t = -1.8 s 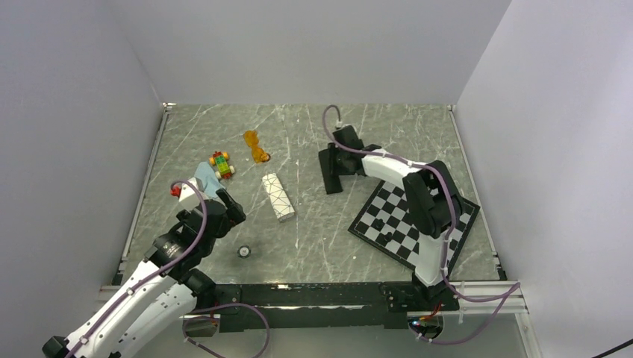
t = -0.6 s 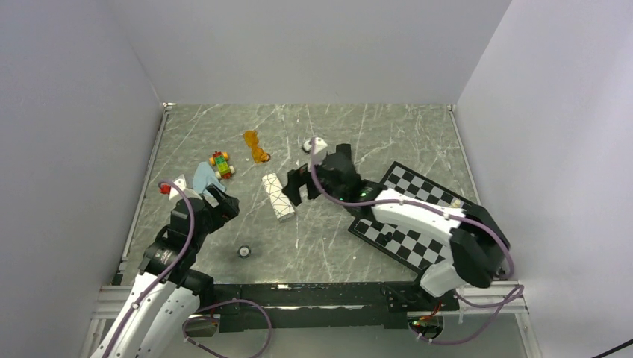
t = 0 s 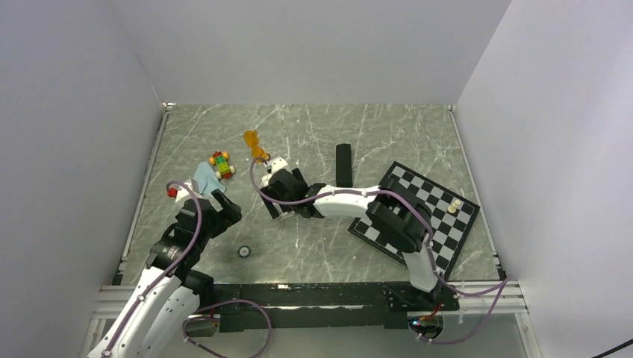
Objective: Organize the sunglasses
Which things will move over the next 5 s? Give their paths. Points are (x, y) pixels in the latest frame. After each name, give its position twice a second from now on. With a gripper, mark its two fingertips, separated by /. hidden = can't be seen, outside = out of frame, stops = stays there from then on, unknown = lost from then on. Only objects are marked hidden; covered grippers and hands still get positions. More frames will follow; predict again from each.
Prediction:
white patterned glasses case: (279, 196) (274, 196) (269, 196) (263, 196) (264, 196) (266, 196) (268, 199) (273, 199) (283, 195) (289, 193) (290, 194)
robot's left gripper: (215, 222)/(238, 207) (224, 222)/(247, 208) (257, 196)/(273, 194) (270, 192)/(275, 202) (271, 196)/(276, 199) (270, 199)/(276, 201) (275, 201)/(279, 207) (278, 205)/(280, 214) (258, 190)/(274, 191) (266, 196)/(284, 192) (273, 191)/(281, 190)
robot's right gripper: (273, 207)/(294, 194) (280, 213)/(293, 205) (274, 204)/(285, 196) (269, 216)/(274, 205) (267, 218)/(277, 201) (276, 208)/(289, 192) (285, 200)/(294, 190) (287, 203)/(287, 203) (307, 195)/(307, 195) stops

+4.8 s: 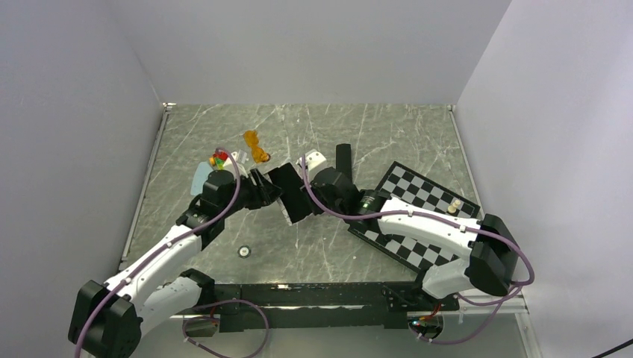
white patterned glasses case: (290, 194) (290, 194) (292, 195) (303, 200) (310, 205) stops
light blue cloth: (207, 180) (207, 180) (207, 180) (207, 180) (207, 180) (207, 180) (207, 180) (207, 180) (211, 182) (222, 190) (237, 200)
robot's left gripper: (272, 192)/(283, 190) (276, 191)/(278, 190) (273, 192)/(275, 192) (268, 198)/(289, 194) (249, 202)/(273, 196) (238, 202)/(261, 193) (219, 205)/(242, 190) (203, 209)/(221, 193) (207, 198)/(215, 189) (218, 185)/(218, 185) (227, 193)/(227, 193)
robot's right gripper: (306, 196)/(306, 196) (303, 199)/(303, 199) (303, 199)/(303, 199) (315, 199)/(315, 199) (318, 214)/(318, 214) (316, 213)/(324, 213) (323, 196)/(347, 197) (354, 171)/(379, 178) (356, 176)/(383, 182) stops

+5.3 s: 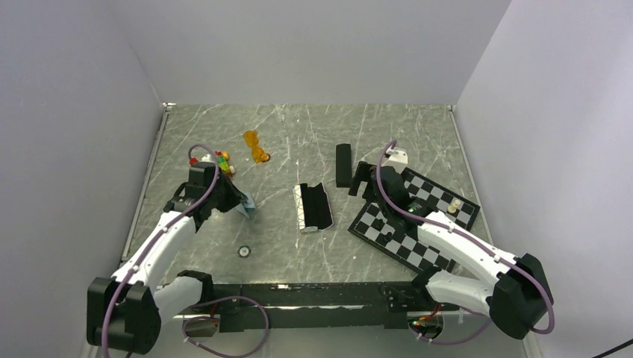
light blue cloth: (245, 206) (292, 215) (309, 241) (298, 248) (295, 248) (295, 248) (295, 248) (295, 248) (295, 248) (294, 249) (290, 252)
robot's left gripper: (246, 197)/(246, 197) (289, 203)/(289, 203) (313, 237)/(313, 237) (254, 244)/(278, 239) (245, 252)/(270, 244) (245, 253)/(270, 244) (247, 253)/(272, 245) (262, 256)/(276, 252) (271, 251)/(280, 248) (278, 249)/(278, 249) (274, 248)/(274, 248)
robot's right gripper: (353, 180)/(380, 185) (351, 185)/(378, 190) (352, 194)/(378, 198) (327, 224)/(352, 215) (307, 262)/(320, 253) (306, 262)/(314, 258) (306, 262)/(309, 260) stops

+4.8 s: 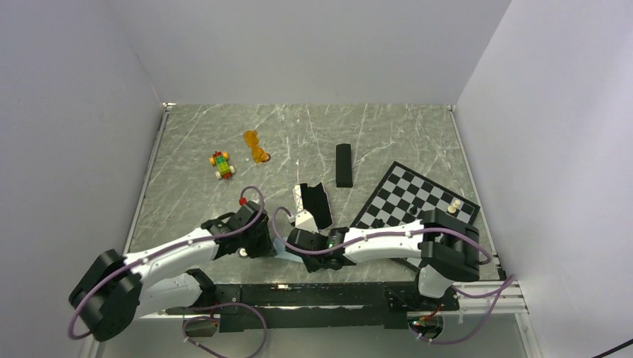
light blue cloth: (293, 249) (284, 258) (274, 269) (284, 257) stops
robot's left gripper: (275, 252)/(275, 252) (268, 250)/(268, 250) (261, 252)/(261, 252) (274, 240)/(274, 240) (277, 228)/(277, 228) (273, 236)/(273, 236) (268, 246)/(268, 246) (267, 249)/(267, 249) (266, 251)/(267, 251) (251, 253)/(267, 251) (257, 248)/(272, 247)
robot's right gripper: (310, 261)/(310, 261) (294, 270)/(294, 270) (287, 278)/(287, 278) (307, 254)/(307, 254) (310, 242)/(310, 242) (305, 258)/(305, 257) (299, 263)/(300, 263) (299, 266)/(300, 266) (299, 268)/(301, 267) (292, 266)/(305, 261) (304, 254)/(318, 252)

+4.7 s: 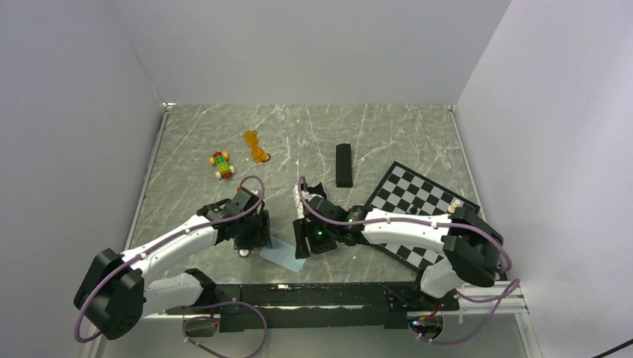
light blue cloth: (283, 254) (283, 254) (283, 254) (284, 254) (283, 254) (283, 254) (284, 252) (292, 238) (300, 223) (307, 210) (309, 209)
robot's left gripper: (254, 247)/(271, 245) (259, 248)/(271, 247) (267, 248)/(272, 248) (270, 251)/(270, 251) (269, 252)/(269, 252) (269, 252)/(269, 252) (269, 252)/(269, 252) (269, 250)/(269, 250) (282, 222)/(282, 222) (310, 187)/(310, 187) (314, 185)/(314, 185)
robot's right gripper: (297, 255)/(313, 251) (303, 256)/(316, 254) (303, 259)/(315, 257) (299, 261)/(308, 259) (297, 262)/(304, 260) (297, 259)/(299, 259) (298, 257)/(298, 257) (298, 249)/(298, 249) (301, 235)/(301, 235) (313, 215)/(313, 215) (319, 210)/(319, 210)

